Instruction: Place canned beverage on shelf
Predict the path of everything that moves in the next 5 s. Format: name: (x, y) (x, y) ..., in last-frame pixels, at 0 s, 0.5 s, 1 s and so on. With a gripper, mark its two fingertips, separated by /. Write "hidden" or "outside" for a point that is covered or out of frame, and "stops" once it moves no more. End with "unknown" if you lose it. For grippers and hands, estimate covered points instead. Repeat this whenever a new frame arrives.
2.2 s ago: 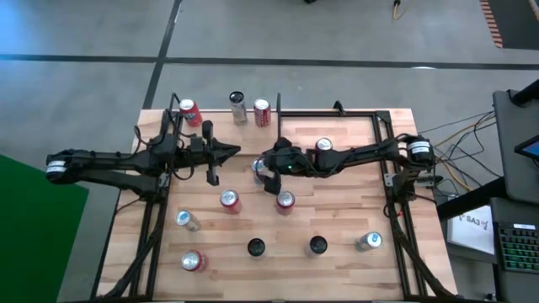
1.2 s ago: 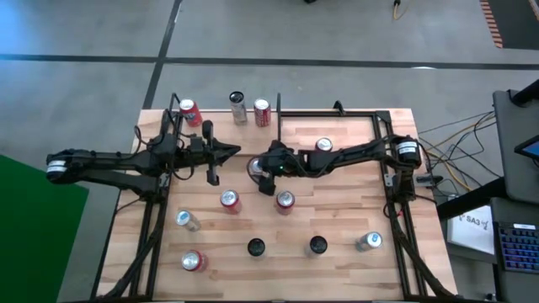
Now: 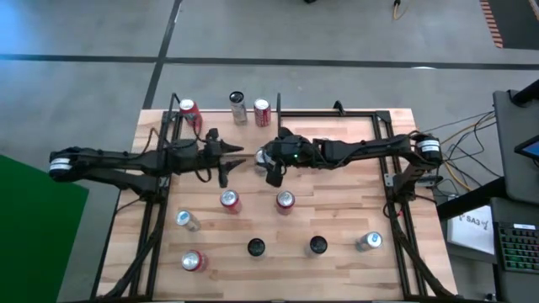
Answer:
slim silver and blue can: (262, 162) (262, 160) (261, 156) (258, 151) (252, 142) (245, 139) (237, 138) (231, 137) (225, 136) stops
robot's left gripper: (244, 149)/(246, 159) (257, 151)/(260, 171) (264, 150)/(267, 165) (262, 149)/(265, 160) (251, 136)/(256, 147) (246, 133)/(252, 143) (236, 130)/(242, 140) (227, 128)/(235, 137) (225, 129)/(233, 137) stops
robot's right gripper: (257, 161)/(260, 150) (258, 158)/(261, 146) (256, 157)/(259, 144) (255, 158)/(259, 140) stops

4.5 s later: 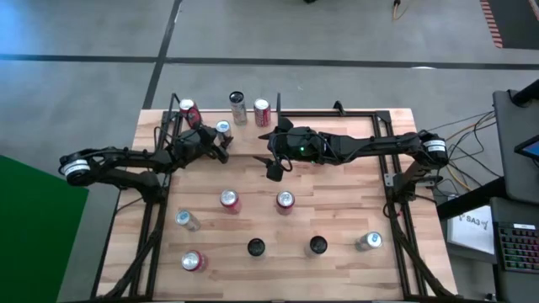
robot's left gripper: (225, 129)/(233, 137) (222, 128)/(231, 136) (222, 130)/(230, 137) (221, 130)/(230, 138) (219, 128)/(229, 137) (217, 123)/(228, 132) (214, 118)/(225, 128) (217, 109)/(227, 121) (219, 131)/(222, 136) (220, 146)/(220, 146) (218, 142)/(218, 142)

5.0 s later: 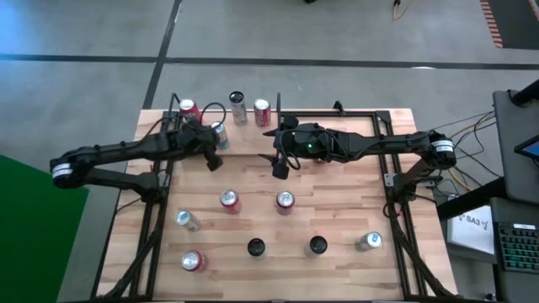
slim silver and blue can: (220, 136) (220, 133) (221, 127) (221, 120) (220, 118) (219, 118) (220, 117) (223, 115) stops
robot's left gripper: (218, 142)/(218, 142) (218, 136)/(218, 136) (218, 128)/(218, 128) (219, 123)/(219, 123) (220, 121)/(220, 121) (214, 125)/(214, 125) (214, 122)/(214, 122) (214, 117)/(214, 117) (226, 124)/(226, 124) (222, 117)/(222, 117) (219, 115)/(219, 115)

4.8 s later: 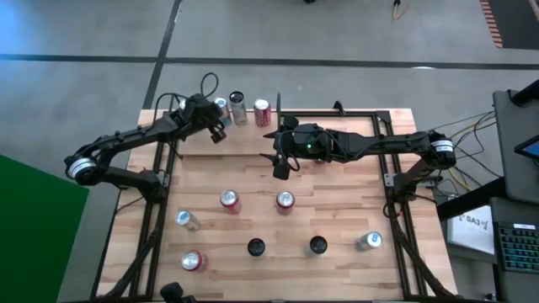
robot's left gripper: (219, 115)/(219, 115) (220, 116)/(220, 116) (226, 121)/(226, 121) (236, 136)/(236, 136) (239, 143)/(239, 143) stops
robot's right gripper: (260, 153)/(263, 138) (260, 153)/(263, 138) (259, 152)/(263, 137) (265, 161)/(269, 147) (279, 173)/(285, 161) (310, 163)/(318, 153) (319, 144)/(328, 135) stops

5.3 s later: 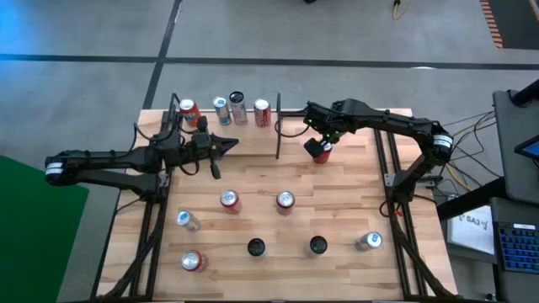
red soda can: (323, 151) (323, 151) (323, 151) (323, 151) (323, 151) hidden (301, 137) (280, 141) (279, 142) stops
robot's left gripper: (238, 140)/(238, 140) (238, 140)/(238, 140) (238, 140)/(238, 140) (238, 140)/(238, 140) (238, 140)/(238, 140) (239, 141)/(240, 142) (250, 137)/(254, 151) (265, 136)/(270, 154) (273, 137)/(278, 154) stops
robot's right gripper: (316, 148)/(330, 136) (315, 147)/(330, 136) (316, 150)/(330, 139) (315, 154)/(329, 143) (318, 154)/(328, 146) (312, 141)/(323, 133) (299, 143)/(308, 132) (281, 148)/(289, 136) (278, 149)/(286, 137) stops

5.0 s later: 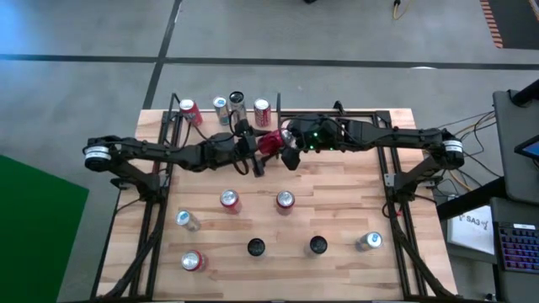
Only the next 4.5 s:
red soda can: (275, 141) (271, 142) (245, 145) (228, 144) (229, 143) (231, 142) (232, 142) (233, 142) (234, 138) (235, 130)
robot's left gripper: (272, 135)/(278, 153) (270, 137)/(276, 153) (247, 138)/(251, 156) (232, 138)/(235, 155) (232, 138)/(235, 156) (233, 137)/(237, 155) (232, 136)/(237, 154) (233, 136)/(238, 155) (227, 132)/(232, 153) (196, 118)/(204, 138)
robot's right gripper: (275, 146)/(282, 134) (274, 144)/(283, 127) (267, 148)/(269, 125) (241, 153)/(242, 129) (231, 153)/(231, 129) (229, 150)/(230, 126) (227, 152)/(228, 128) (225, 149)/(226, 131) (228, 146)/(229, 128) (222, 135)/(227, 120)

